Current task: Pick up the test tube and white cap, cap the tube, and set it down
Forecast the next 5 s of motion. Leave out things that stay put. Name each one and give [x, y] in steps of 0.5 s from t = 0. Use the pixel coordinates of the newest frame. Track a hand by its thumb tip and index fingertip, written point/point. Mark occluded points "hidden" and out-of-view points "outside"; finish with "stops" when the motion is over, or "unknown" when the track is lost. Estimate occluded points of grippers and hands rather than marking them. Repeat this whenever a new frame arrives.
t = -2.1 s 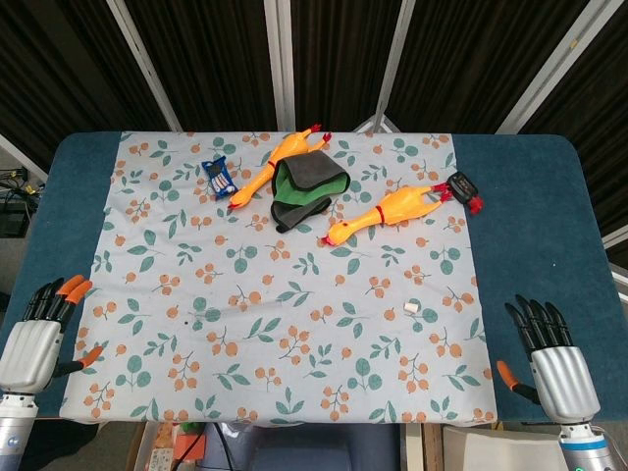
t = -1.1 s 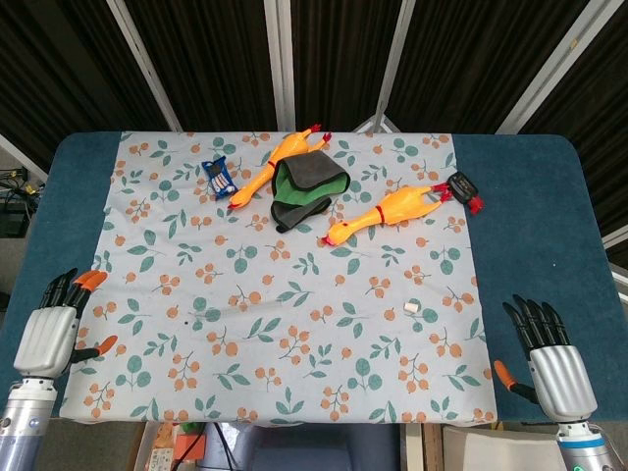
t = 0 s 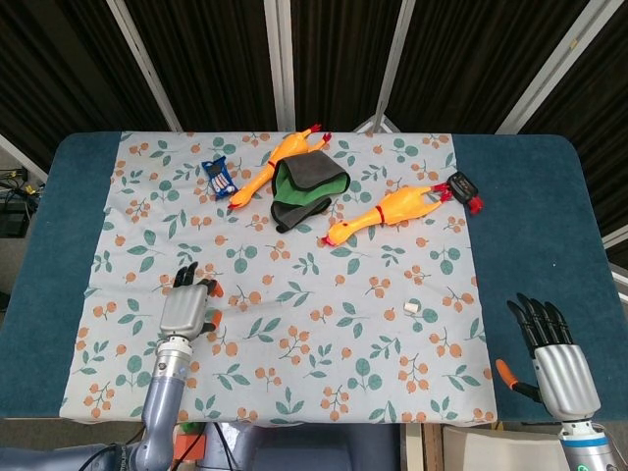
clear glass test tube: [243, 312] [243, 311] [244, 303] [244, 294] [246, 278] [249, 252] [250, 237] stops
left robot hand: [219, 313]/[221, 295] [231, 316]/[233, 302] [233, 317]/[234, 304] [233, 306]/[233, 295] [234, 289]/[234, 276] [233, 265]/[235, 252] [233, 249]/[235, 235] stops
right robot hand: [498, 360]/[508, 301] [498, 360]/[509, 301] [498, 360]/[510, 301] [496, 359]/[507, 300] [492, 356]/[499, 298] [453, 334]/[453, 285] [416, 314]/[411, 285] [410, 315]/[407, 291] [412, 314]/[411, 294] stops

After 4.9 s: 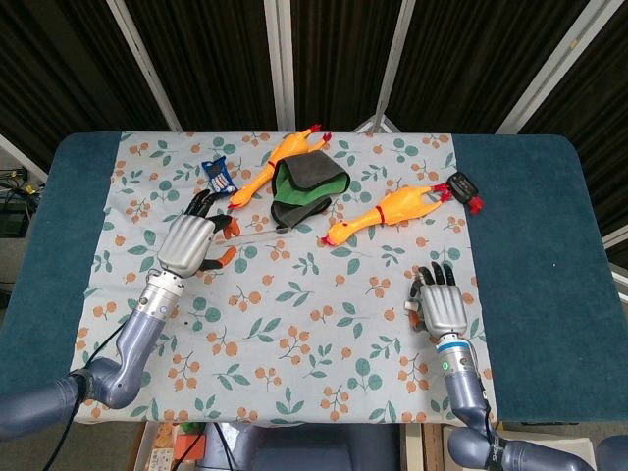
clear glass test tube: [251, 237] [253, 238] [264, 240] [291, 244] [309, 244] [313, 240] [315, 239] [314, 239] [316, 241] stops
small white cap: [411, 306] [411, 307] [411, 297] [412, 268] [407, 239] [398, 218] [379, 225] [373, 229] [369, 232] [366, 233] [363, 235]
left robot hand: [234, 248]/[237, 235] [235, 249]/[238, 235] [247, 250]/[251, 237] [275, 252]/[279, 239] [295, 253]/[299, 240] [300, 251]/[302, 238] [301, 250]/[304, 237] [300, 249]/[303, 236] [303, 251]/[305, 238] [305, 252]/[308, 239] [307, 253]/[310, 240]
right robot hand: [411, 312]/[412, 297] [413, 313]/[414, 300] [414, 304]/[415, 292] [416, 275]/[418, 263] [410, 246]/[411, 232] [402, 225]/[399, 207] [387, 230]/[377, 208] [381, 235]/[370, 213] [377, 237]/[367, 216] [375, 238]/[364, 217] [372, 241]/[361, 219]

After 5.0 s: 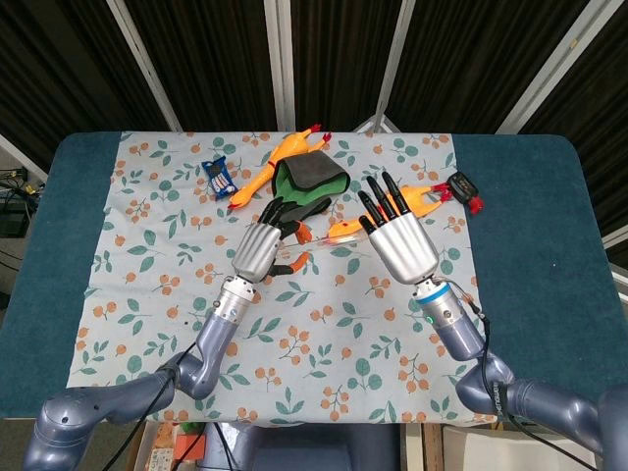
clear glass test tube: [320, 243] [319, 244] [320, 245] [321, 245] [323, 245] [322, 246] [316, 249] [309, 269] [302, 287] [291, 291] [286, 293]
small white cap: [363, 235] [361, 236] [359, 239] [358, 241] [359, 242] [360, 245] [354, 247] [346, 269] [339, 286] [328, 288] [323, 288]
left robot hand: [307, 253]/[310, 240] [307, 253]/[309, 241] [308, 254]/[310, 241] [310, 254]/[312, 241] [311, 253]/[313, 240] [311, 253]/[313, 240] [304, 255]/[306, 243] [299, 275]/[301, 263] [292, 291]/[293, 279] [268, 292]/[267, 273] [225, 292]/[224, 247]
right robot hand: [372, 241]/[361, 219] [370, 242]/[360, 220] [368, 245]/[357, 223] [367, 247]/[356, 225] [367, 248]/[354, 227] [372, 254]/[341, 204] [383, 260]/[353, 206] [403, 258]/[373, 201] [410, 260]/[379, 200] [407, 269]/[377, 208] [426, 285]/[412, 224]

